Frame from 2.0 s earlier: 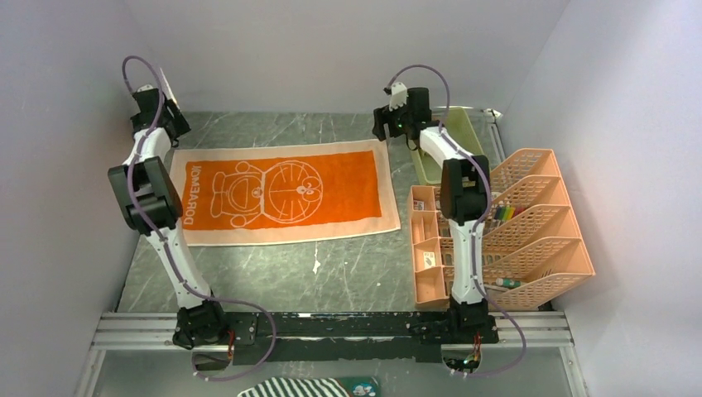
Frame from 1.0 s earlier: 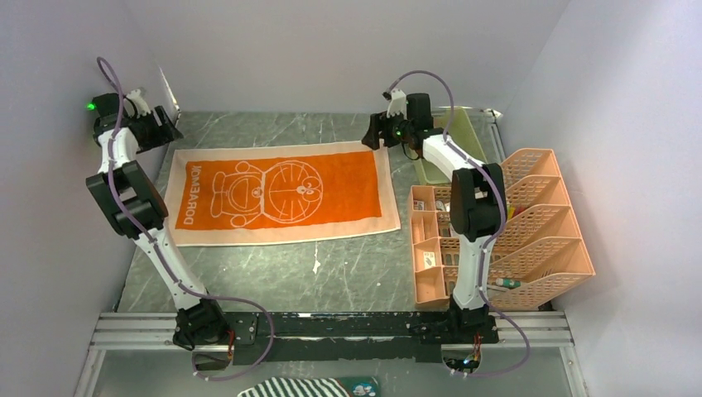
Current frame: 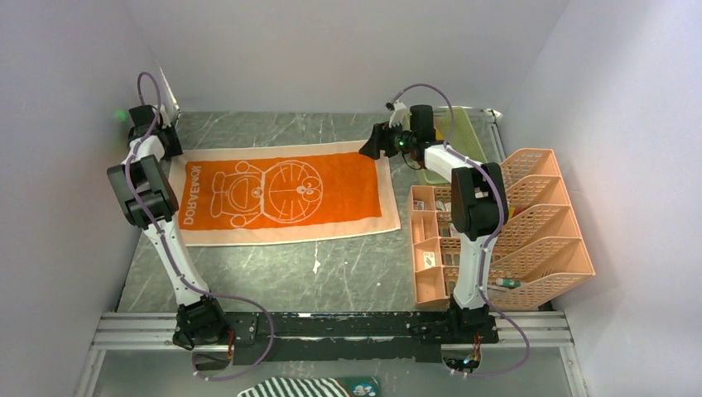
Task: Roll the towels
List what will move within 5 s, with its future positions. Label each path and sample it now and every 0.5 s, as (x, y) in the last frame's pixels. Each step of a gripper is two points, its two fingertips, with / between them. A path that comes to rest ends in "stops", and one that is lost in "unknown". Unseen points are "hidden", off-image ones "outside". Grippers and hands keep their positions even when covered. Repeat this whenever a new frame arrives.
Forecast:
orange Doraemon towel: (282, 193) (282, 193) (280, 192) (280, 192) (283, 182) (288, 169) (291, 167) (291, 172) (290, 186) stops
robot's left gripper: (172, 155)/(181, 153) (176, 156)/(176, 156) (169, 145)/(169, 145) (171, 149)/(171, 149) (176, 148)/(176, 148) (178, 122)/(178, 122) (185, 129)/(185, 129) (185, 148)/(185, 148) (174, 171)/(174, 171) (171, 179)/(171, 179) (168, 180)/(170, 180)
robot's right gripper: (360, 151)/(373, 146) (372, 137)/(388, 135) (372, 143)/(385, 140) (378, 145)/(386, 143) (381, 141)/(382, 140) (392, 114)/(393, 114) (394, 116)/(395, 115) (398, 132)/(399, 131) (403, 156)/(404, 155) (405, 159)/(406, 158) (397, 169)/(405, 165)

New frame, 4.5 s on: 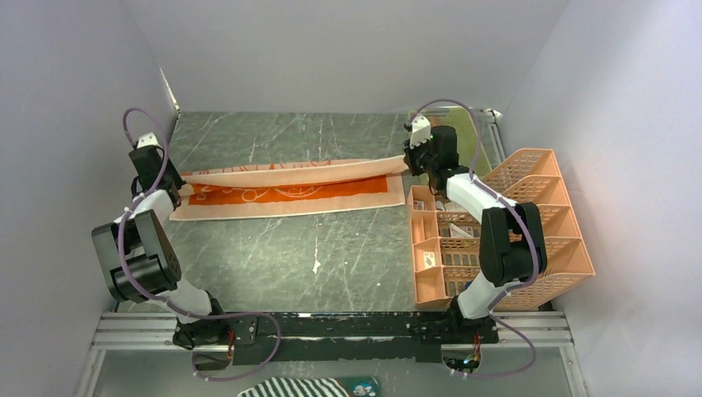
robot's left gripper: (171, 179)/(171, 179) (167, 181)/(171, 179) (145, 170)/(171, 158) (205, 156)/(216, 153) (193, 179)/(205, 172) (194, 183)/(203, 177) (177, 181)/(186, 175) (202, 195)/(209, 189) (207, 200)/(213, 194) (205, 213)/(211, 206) (169, 196)/(191, 180)
robot's right gripper: (405, 159)/(406, 158) (397, 169)/(407, 165) (393, 152)/(416, 144) (344, 167)/(359, 160) (355, 190)/(370, 186) (365, 183)/(381, 182) (370, 182)/(386, 181) stops

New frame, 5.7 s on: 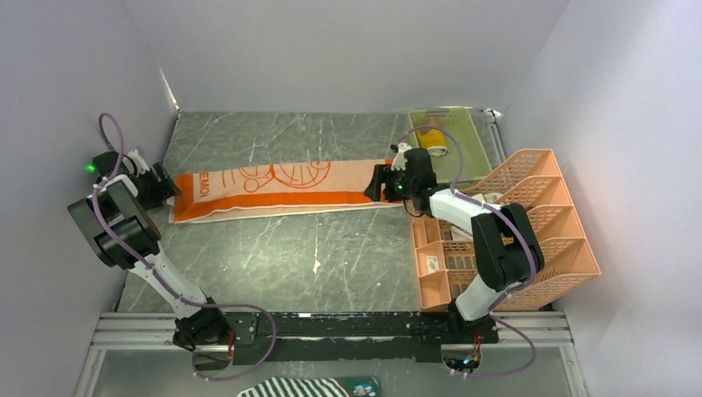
orange Doraemon towel: (290, 190) (287, 190) (276, 192) (267, 193) (261, 193) (253, 195) (257, 193) (270, 190) (274, 188) stops
robot's left gripper: (165, 204)/(183, 193) (175, 196)/(175, 196) (149, 193)/(149, 193) (147, 184)/(147, 184) (145, 176)/(145, 176) (111, 175)/(111, 175) (166, 160)/(166, 160) (265, 151)/(265, 151) (291, 148)/(291, 148) (226, 136)/(226, 136) (220, 145)/(220, 145)
robot's right gripper: (365, 192)/(383, 191) (365, 192)/(383, 190) (366, 194)/(384, 192) (355, 194)/(374, 190) (357, 192)/(377, 188) (358, 195)/(378, 191) (359, 197)/(379, 193) (360, 192)/(381, 188) (358, 193)/(379, 189) (309, 177)/(327, 170) (268, 187)/(283, 180)

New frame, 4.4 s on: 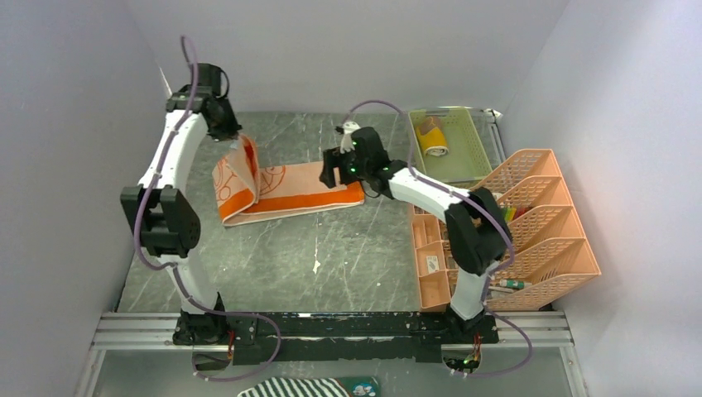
robot's left gripper: (238, 137)/(238, 137) (220, 144)/(220, 144) (219, 146)/(219, 146) (219, 148)/(219, 148) (219, 148)/(219, 148) (218, 145)/(218, 145) (218, 143)/(218, 143) (218, 139)/(218, 139) (214, 137)/(214, 137) (229, 137)/(229, 137) (243, 142)/(243, 142)
robot's right gripper: (320, 179)/(339, 172) (275, 187)/(290, 179) (250, 190)/(261, 182) (250, 196)/(259, 189) (252, 193)/(253, 193) (249, 182)/(250, 181) (242, 170)/(243, 170) (237, 167)/(238, 167) (238, 170)/(239, 169) (236, 166)/(236, 165) (248, 174)/(249, 174)

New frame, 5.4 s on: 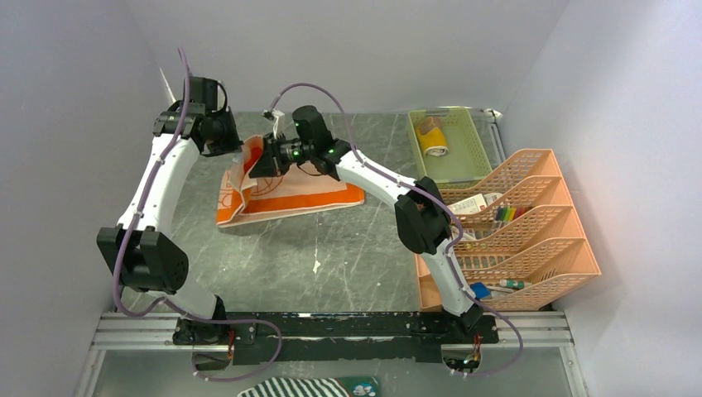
robot's left gripper: (242, 149)/(242, 149) (249, 157)/(249, 157) (250, 161)/(250, 161) (254, 168)/(254, 168) (285, 178)/(285, 178) (288, 192)/(302, 184) (313, 201)/(331, 201) (313, 200)/(331, 201) (306, 195)/(322, 196) (300, 200)/(313, 201) (307, 200)/(319, 201)
robot's right gripper: (250, 175)/(251, 175) (248, 173)/(249, 172) (259, 189)/(260, 189) (266, 184)/(267, 184) (285, 200)/(286, 200) (305, 208)/(314, 202) (366, 191)/(377, 185) (371, 206)/(383, 200) stops

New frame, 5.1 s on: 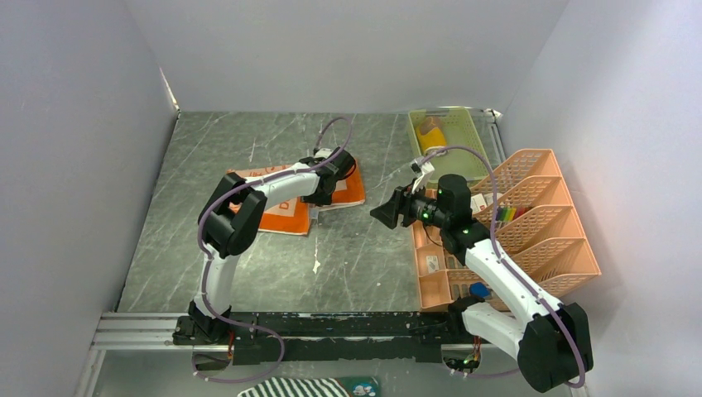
robot's left gripper: (308, 200)/(320, 201) (307, 199)/(312, 200) (296, 194)/(296, 194) (291, 191)/(291, 191) (297, 193)/(297, 193) (299, 193)/(299, 193) (299, 193)/(299, 193) (306, 194)/(306, 194) (306, 193)/(306, 193) (305, 195)/(305, 195) (310, 198)/(310, 198)
robot's right gripper: (371, 211)/(383, 205) (371, 213)/(383, 206) (371, 214)/(383, 207) (366, 212)/(377, 206) (318, 208)/(318, 208) (305, 207)/(305, 206) (300, 207)/(301, 207) (299, 209)/(300, 208) (299, 209)/(300, 208) (299, 206)/(299, 206) (305, 212)/(307, 212)

